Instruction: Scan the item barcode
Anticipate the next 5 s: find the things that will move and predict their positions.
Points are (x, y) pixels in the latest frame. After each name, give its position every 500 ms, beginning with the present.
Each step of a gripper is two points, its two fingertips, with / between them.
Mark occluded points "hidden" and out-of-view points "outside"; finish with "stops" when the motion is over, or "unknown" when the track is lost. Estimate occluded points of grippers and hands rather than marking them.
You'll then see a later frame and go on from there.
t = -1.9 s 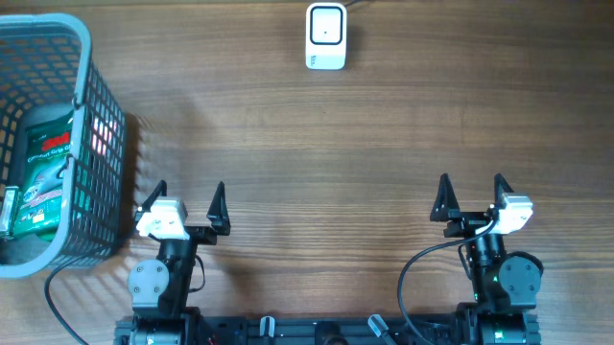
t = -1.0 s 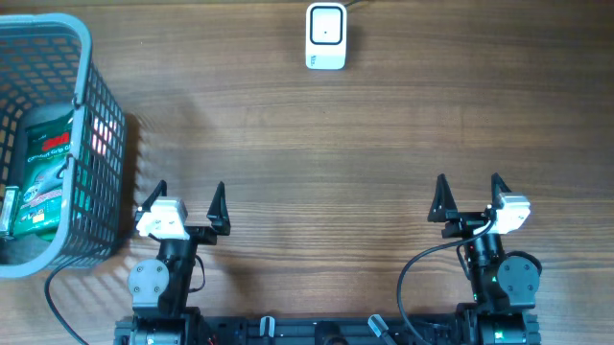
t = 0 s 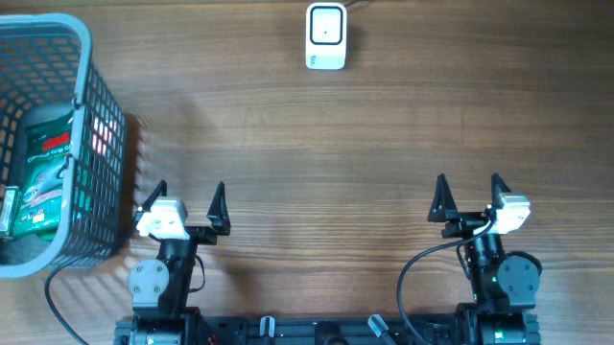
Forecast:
green 3M glove packet: (46, 177) (46, 177) (46, 177) (46, 177) (46, 177) (46, 177) (46, 177) (48, 174) (50, 170) (42, 138) (23, 89)
robot's left gripper: (166, 182)/(217, 184) (166, 182)/(217, 184) (166, 182)/(217, 184) (148, 128)/(204, 129) (120, 112)/(181, 103) (14, 128)/(63, 81) outside (6, 237)/(11, 185) (36, 234)/(41, 200) (20, 158)/(20, 158) outside

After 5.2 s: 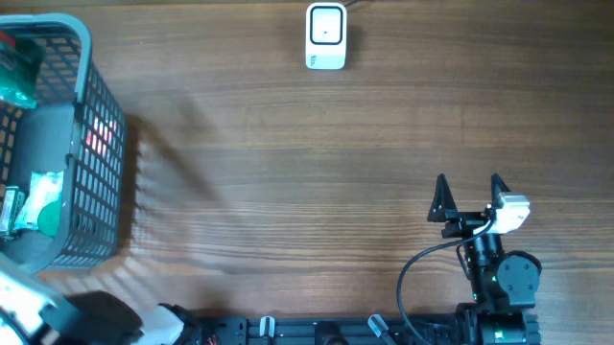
green 3M glove packet: (14, 69) (173, 106) hidden hidden hidden (291, 153) (308, 162) stops
robot's left gripper: outside (128, 37)/(128, 37) (237, 117)/(237, 117) (246, 99)/(246, 99) (216, 79)/(216, 79) (363, 84)/(363, 84) (58, 57)/(104, 10) (36, 218)/(40, 164) (60, 240)/(65, 194) (81, 243)/(81, 217) outside

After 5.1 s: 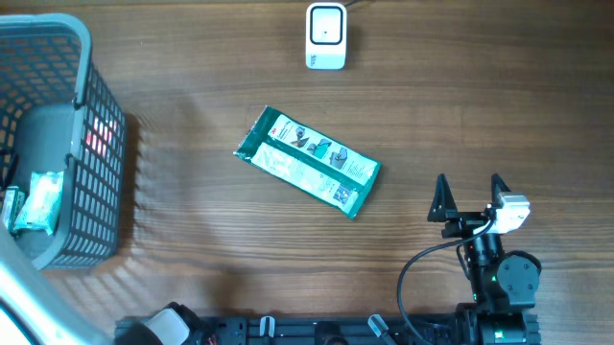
small jar with green lid: hidden hidden (355, 140) (369, 145) stops
small red and white pack: (101, 135) hidden (101, 135) (101, 135) (101, 135) (101, 135) (101, 135) (71, 128) (58, 96) (174, 133) (269, 181)
robot's left gripper: outside (227, 90)/(253, 68) (355, 153)/(385, 147) (283, 56)/(340, 47) outside (54, 168)/(74, 124) (95, 175)/(109, 135) (112, 148)/(112, 148) (14, 103)/(14, 103) (230, 159)/(231, 159) (245, 191)/(275, 168)

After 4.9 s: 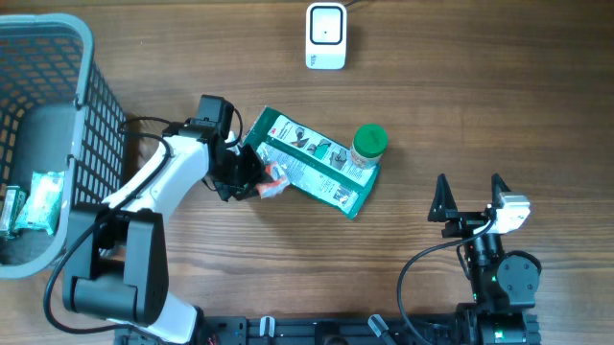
small red and white pack: (272, 179) (268, 183) (268, 183) (268, 183) (268, 183) (268, 183) (268, 183) (268, 183) (268, 183) (251, 191) (243, 196)
light teal wipes pack: (42, 201) (42, 201) (42, 201) (42, 201) (42, 201) (43, 202) (44, 203) (44, 203) hidden (329, 172) (331, 172)
robot's left gripper: (260, 190)/(270, 182) (106, 98)/(153, 55) outside (42, 248)/(22, 211) (51, 242)/(32, 215) (31, 221)/(31, 221) (15, 229)/outside (46, 226)/(46, 226) outside (240, 87)/(240, 87) (341, 151)/(343, 151)

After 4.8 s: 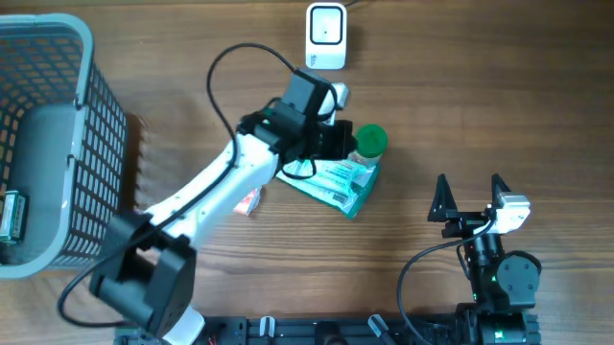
slim green and white box: (11, 217) (11, 217) hidden hidden hidden hidden hidden hidden (55, 36) (213, 47) (300, 105)
robot's left gripper: (353, 142)/(353, 142) (283, 131)/(328, 135) outside (45, 230)/(15, 215) (25, 244)/outside (29, 240)/(5, 233) (31, 231)/(5, 220) (36, 158)/(35, 157) (11, 27)/(9, 25) (314, 72)/(316, 71) (390, 154)/(398, 156)

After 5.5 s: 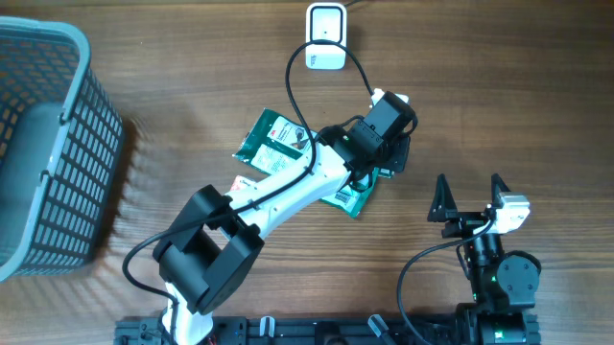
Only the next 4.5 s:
slim green and white box: (388, 163) (393, 181) (399, 188) (401, 189) (401, 189) (401, 189) (401, 189) (393, 184) (374, 172) (355, 160)
robot's left gripper: (395, 145)/(397, 145) (401, 151)/(406, 153) (357, 91)/(376, 97) outside outside/(4, 135) outside outside outside outside (65, 232)/(132, 216)
robot's right gripper: (442, 176)/(491, 175) (442, 176)/(491, 175) (442, 176)/(491, 175) (442, 176)/(491, 175) (428, 180)/(443, 183) (396, 206)/(418, 211) (401, 177)/(437, 190) (398, 179)/(411, 181) (390, 171)/(399, 173) (346, 149)/(352, 148)

